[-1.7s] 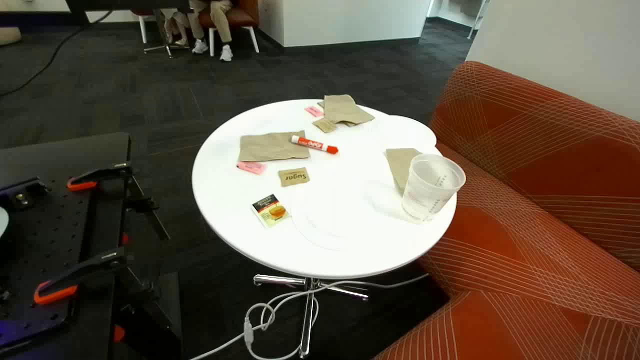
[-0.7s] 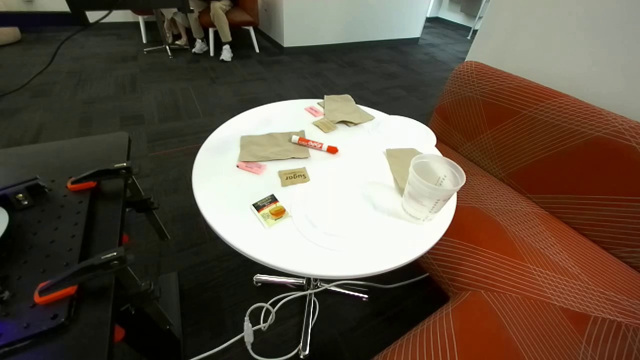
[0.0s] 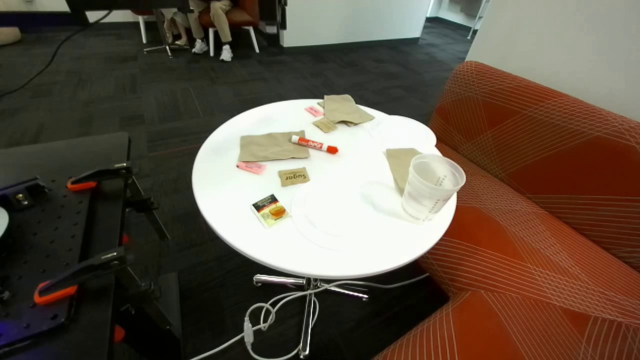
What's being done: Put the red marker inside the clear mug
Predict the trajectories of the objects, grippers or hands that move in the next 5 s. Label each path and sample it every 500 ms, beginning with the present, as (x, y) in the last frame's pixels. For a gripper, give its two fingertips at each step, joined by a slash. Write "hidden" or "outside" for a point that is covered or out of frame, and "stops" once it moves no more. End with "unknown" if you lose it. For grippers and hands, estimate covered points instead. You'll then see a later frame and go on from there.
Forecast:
red marker: (314, 145) (314, 145) (314, 145) (314, 145) (314, 145) (314, 145) (314, 145) (317, 142) (323, 117) (331, 75) (342, 46)
gripper: (275, 45)/(281, 28) (287, 95)/(296, 75) (288, 128)/(301, 109) (296, 143)/(309, 124) (309, 144)/(321, 126) (319, 148)/(331, 130) (324, 153)/(333, 140) (331, 152)/(333, 148) (339, 129)/(342, 125) (350, 76)/(353, 73) (355, 53)/(357, 51)

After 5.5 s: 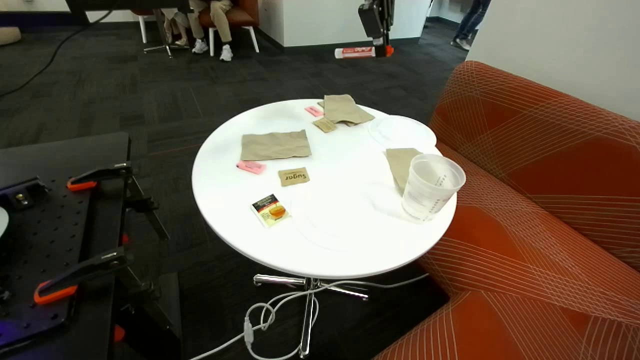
red marker: (364, 52) (407, 57) (434, 60) (444, 71) (458, 86) (470, 102) (471, 123) (466, 138) (458, 148) (439, 190) (434, 200)
gripper: (382, 56)/(385, 54) (426, 55)/(430, 51) (458, 46)/(463, 42) (452, 63)/(459, 60) (477, 73)/(484, 69) (490, 92)/(496, 88) (492, 113)/(497, 111) (488, 129)/(492, 127) (478, 140)/(481, 138) (462, 153)/(469, 150) (466, 140)/(484, 133)

